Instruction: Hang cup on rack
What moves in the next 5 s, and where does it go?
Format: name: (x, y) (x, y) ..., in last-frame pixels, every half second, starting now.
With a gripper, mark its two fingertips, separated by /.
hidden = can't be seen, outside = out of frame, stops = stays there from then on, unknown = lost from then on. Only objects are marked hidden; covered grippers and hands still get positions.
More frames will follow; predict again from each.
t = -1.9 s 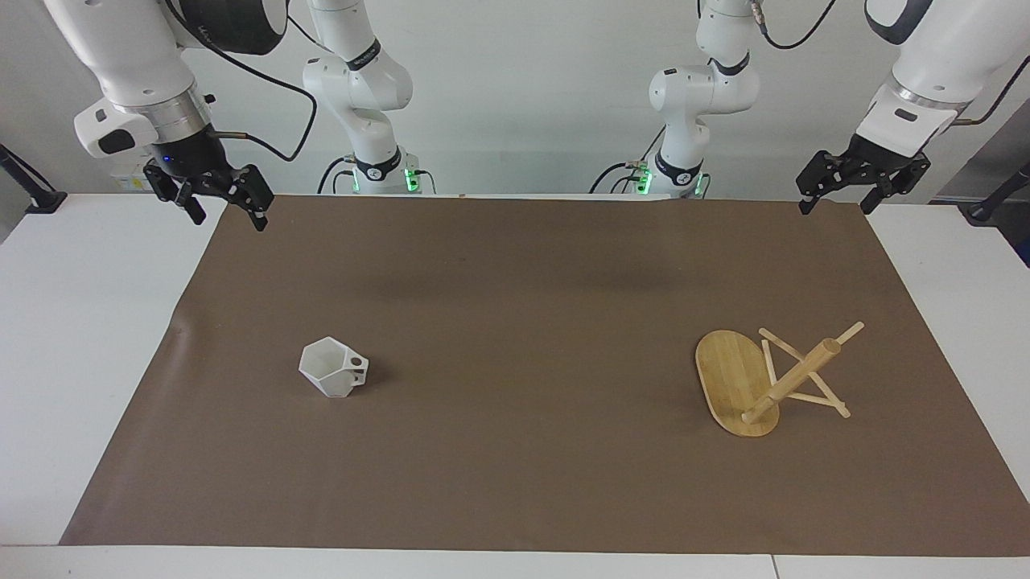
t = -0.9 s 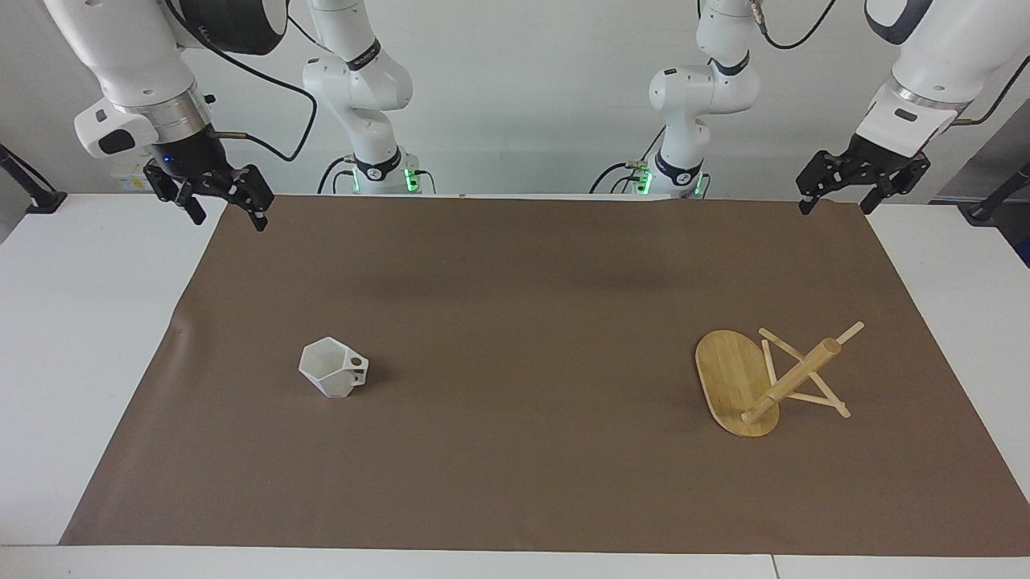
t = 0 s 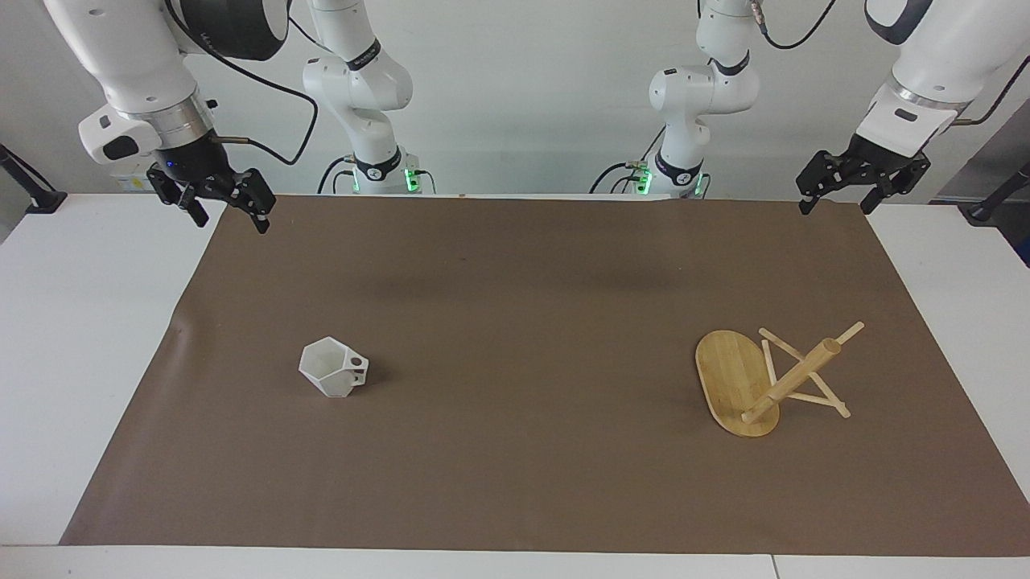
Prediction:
robot's right gripper: (206, 223)/(262, 229) (205, 227)/(262, 232) (210, 258)/(267, 260) (236, 312)/(288, 315) (260, 342)/(309, 346) (270, 356)/(317, 360) (274, 366)/(320, 370) (276, 367)/(323, 370) (283, 371)/(317, 372) (295, 373)/(307, 374) (300, 374)/(302, 374)

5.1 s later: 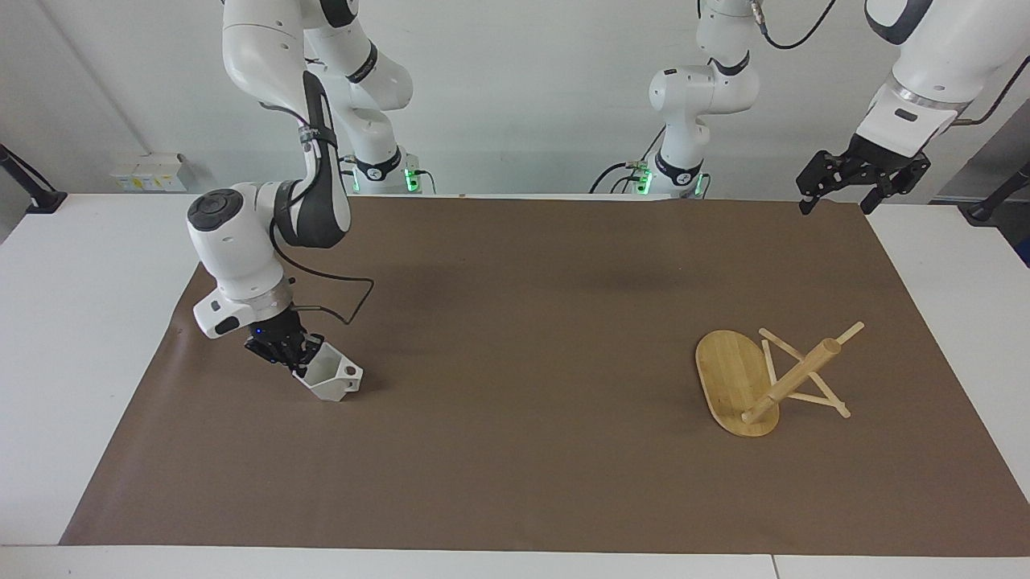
white hexagonal cup: (328, 372) (317, 357) (319, 318) (373, 310) (389, 306) (439, 297) (531, 277) (582, 268) (616, 266) (643, 255) (651, 252)
robot's left gripper: (809, 209)/(866, 207) (809, 209)/(866, 207) (809, 209)/(866, 207) (808, 209)/(866, 207) (807, 208)/(864, 207) (789, 212)/(839, 203) (747, 223)/(778, 204) (725, 261)/(728, 222) (699, 297)/(691, 248) (684, 293)/(674, 242) (685, 293)/(675, 241)
robot's right gripper: (300, 374)/(302, 374) (289, 363)/(291, 363) (285, 322)/(287, 322) (342, 316)/(344, 316) (360, 313)/(363, 313) (423, 301)/(425, 300) (498, 286)/(500, 285) (551, 279)/(553, 278) (581, 275)/(583, 274) (611, 264)/(613, 263) (617, 260)/(619, 259)

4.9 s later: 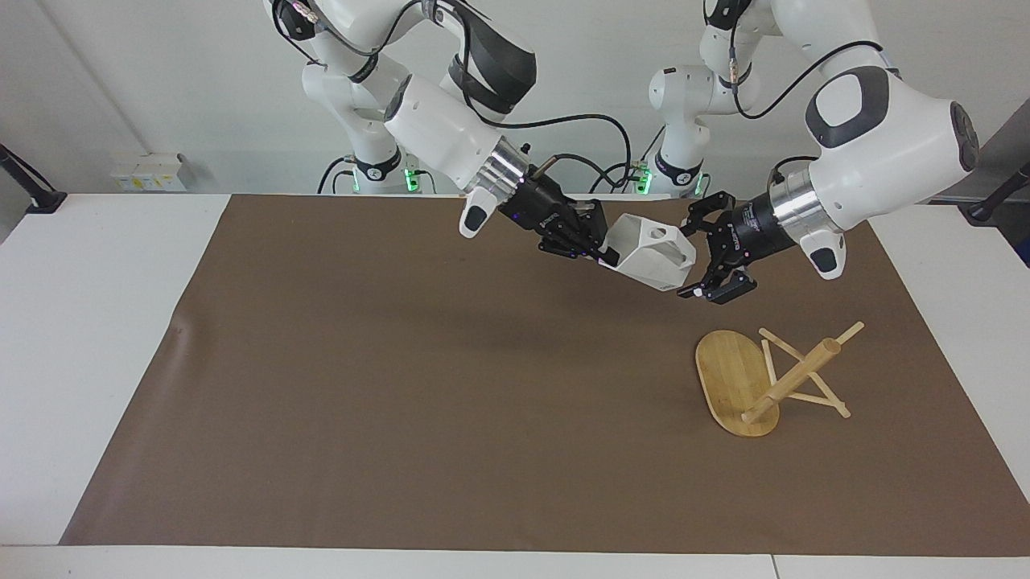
white hexagonal cup: (649, 253) (658, 249) (658, 249) (657, 249) (654, 251) (655, 250) (658, 248) (663, 250) (672, 262) (679, 280) (698, 310)
robot's left gripper: (685, 293)/(675, 241) (681, 291)/(672, 240) (680, 288)/(671, 237) (677, 286)/(668, 234) (674, 287)/(665, 235) (670, 284)/(663, 244) (673, 282)/(666, 242) (679, 282)/(670, 243) (691, 287)/(680, 248) (713, 319)/(689, 283) (728, 325)/(697, 295)
robot's right gripper: (614, 262)/(616, 261) (622, 260)/(624, 259) (622, 260)/(624, 259) (622, 261)/(623, 260) (620, 263)/(622, 262) (621, 262)/(623, 261) (623, 260)/(625, 259) (622, 261)/(626, 259) (608, 265)/(634, 253) (539, 294)/(582, 280) (435, 315)/(486, 302)

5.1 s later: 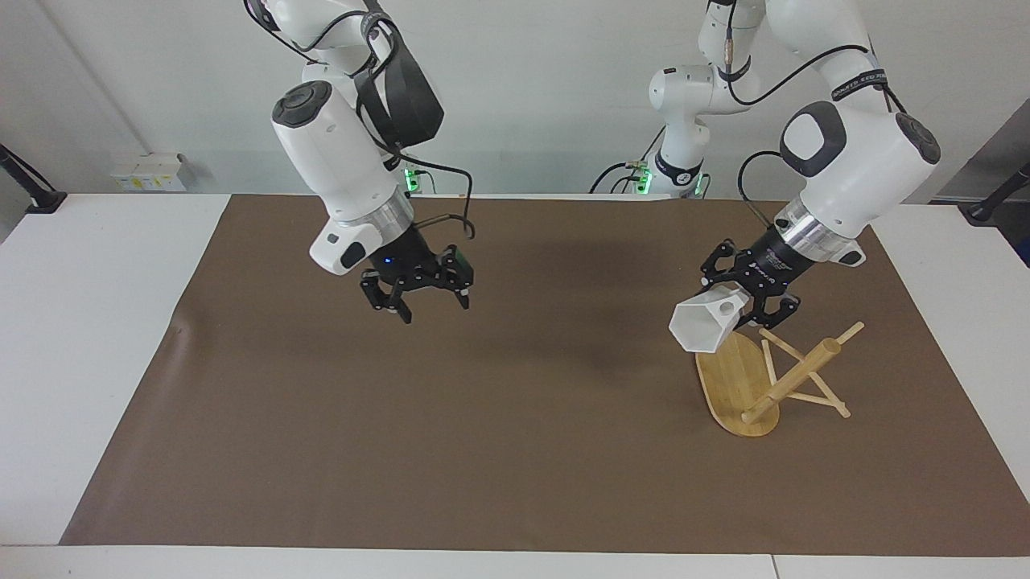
white hexagonal cup: (708, 320) (718, 331) (734, 338) (748, 347) (751, 350) (759, 360) (765, 372) stops
robot's left gripper: (734, 326)/(702, 297) (742, 332)/(708, 307) (755, 337)/(720, 315) (766, 343)/(728, 324) (768, 349)/(730, 332) (771, 353)/(733, 339) (775, 363)/(738, 351) (780, 364)/(743, 352) (780, 363)/(742, 351) (786, 354)/(744, 340) (795, 344)/(747, 322)
robot's right gripper: (405, 319)/(458, 306) (309, 296)/(367, 290) (240, 250)/(298, 254) (206, 242)/(262, 248) (201, 251)/(258, 257) (214, 256)/(270, 260) stops

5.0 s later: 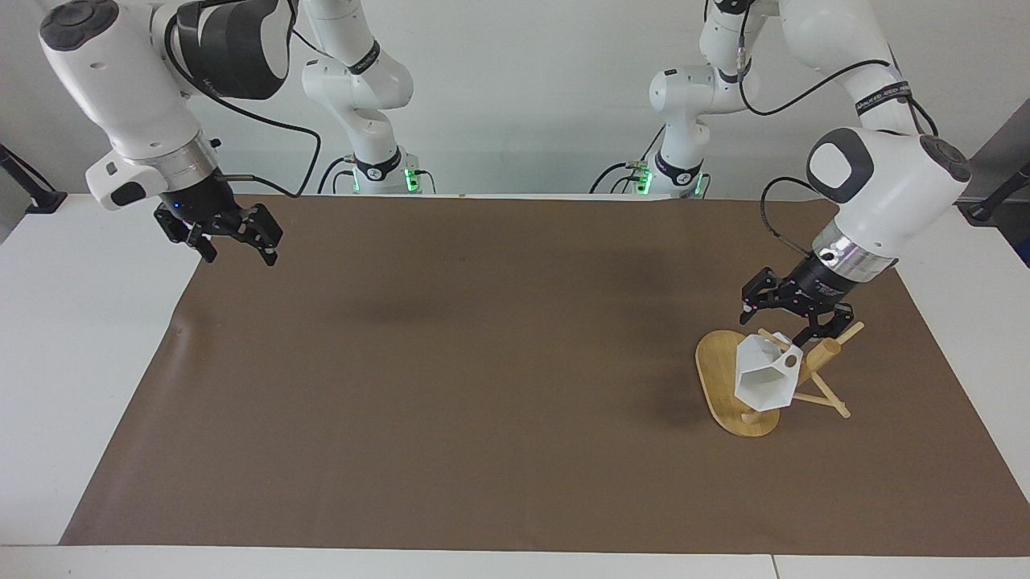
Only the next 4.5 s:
robot's left gripper: (794, 344)/(747, 324) (797, 315)/(753, 278) (780, 288)/(758, 246) (778, 281)/(782, 246) (778, 270)/(805, 247) (778, 240)/(827, 236) (792, 224)/(847, 223) stops

